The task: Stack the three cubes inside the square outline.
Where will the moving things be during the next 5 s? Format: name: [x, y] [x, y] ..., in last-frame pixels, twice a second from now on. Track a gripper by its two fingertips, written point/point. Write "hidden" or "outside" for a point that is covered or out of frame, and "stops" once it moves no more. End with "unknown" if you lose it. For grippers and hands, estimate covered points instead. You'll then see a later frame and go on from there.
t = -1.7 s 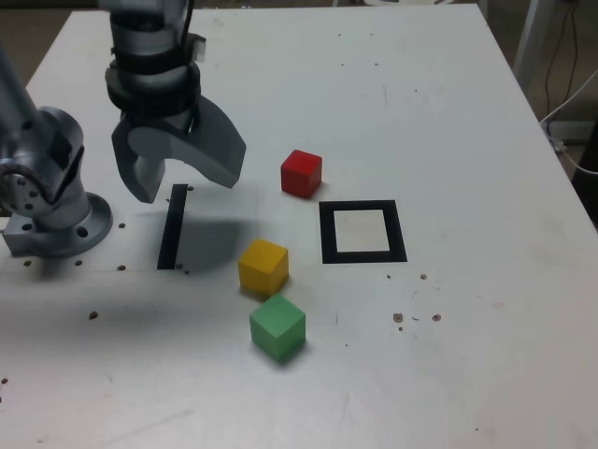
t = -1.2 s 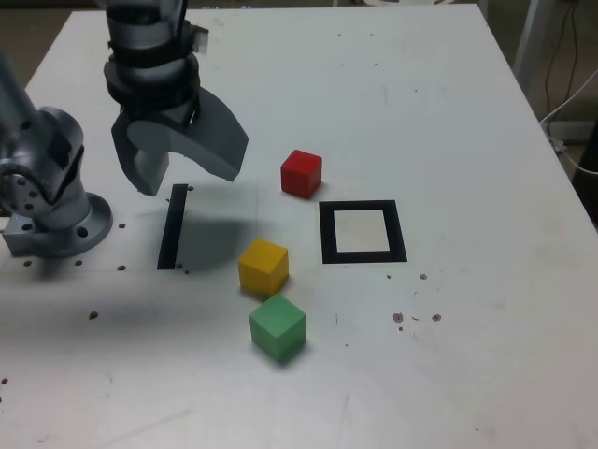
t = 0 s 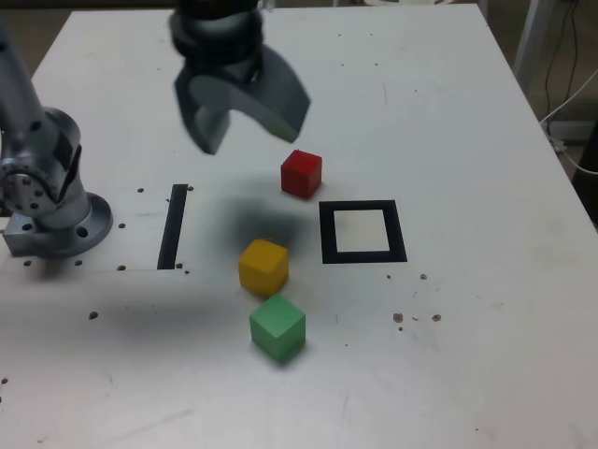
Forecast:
red cube: [301, 174] [301, 174] [301, 174] [298, 173] [296, 173] [311, 178] [335, 186] [350, 204] [357, 215] [359, 222] [360, 224]
gripper: [305, 157]/[224, 141] [329, 165]/[261, 141] [324, 187]/[266, 164] [315, 186]/[274, 169] [310, 188]/[285, 178] [310, 176]/[289, 167] [354, 193]/[328, 191] [363, 216]/[337, 213] [381, 227]/[345, 223] [418, 231]/[338, 221] [390, 189]/[304, 179]

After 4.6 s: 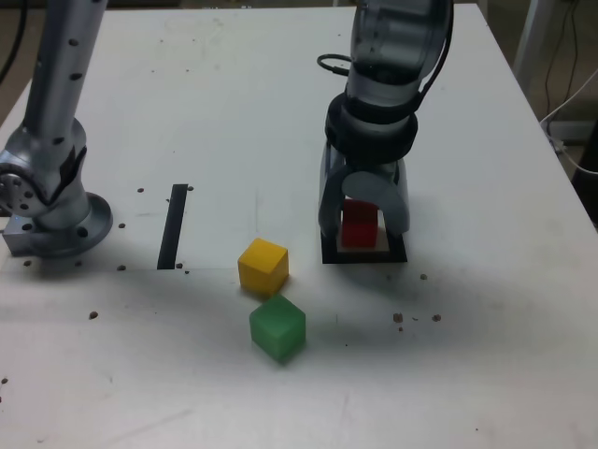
yellow cube: [263, 268] [263, 268] [263, 268] [263, 268] [263, 268] [255, 265] [244, 263] [261, 235] [307, 198] [350, 184] [358, 190]
gripper: [417, 231]/[337, 221] [375, 184]/[287, 170] [297, 246]/[218, 210] [288, 280]/[218, 243] [296, 289]/[231, 255] [267, 274]/[231, 255] [246, 266]/[231, 258] [253, 252]/[244, 247] [319, 189]/[309, 187] [355, 189]/[345, 188] [360, 192]/[348, 191]

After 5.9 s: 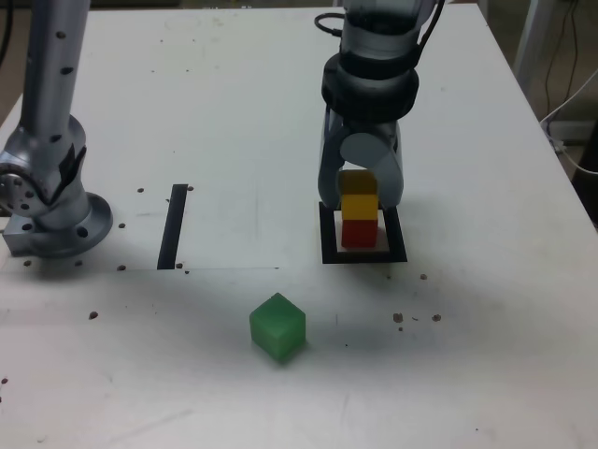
green cube: [278, 326] [278, 326] [278, 326] [278, 326] [278, 326] [278, 326] [280, 326] [284, 326] [284, 327] [282, 327] [289, 258]
gripper: [371, 200]/[346, 197] [420, 206]/[337, 196] [415, 191]/[329, 183] [354, 247]/[260, 223] [308, 301]/[209, 294] [305, 312]/[208, 328] [320, 326]/[235, 354] [330, 319]/[260, 345] [304, 330]/[253, 347] [287, 339]/[261, 347] [297, 283]/[269, 290]

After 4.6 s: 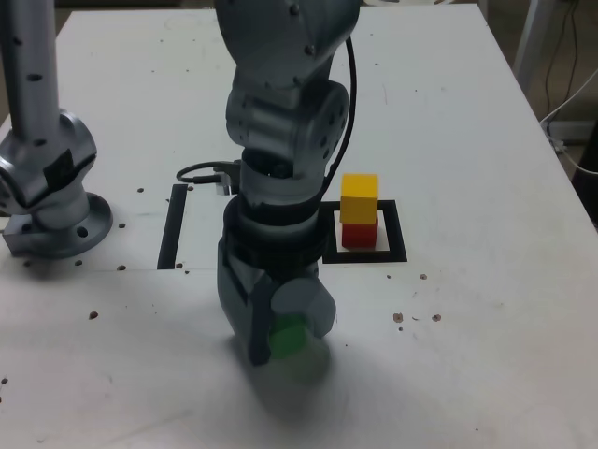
green cube: [283, 326] [291, 233] [304, 154] [326, 156] [348, 157] [359, 162] [360, 167] [360, 173] stops
gripper: [289, 336]/[263, 344] [305, 245]/[276, 251] [316, 170]/[288, 171] [351, 171]/[324, 172] [368, 175]/[341, 174] [366, 179]/[340, 178] [371, 184]/[341, 182] [396, 190]/[340, 187] [423, 177]/[337, 176] [385, 153]/[297, 150] [308, 166]/[220, 154]

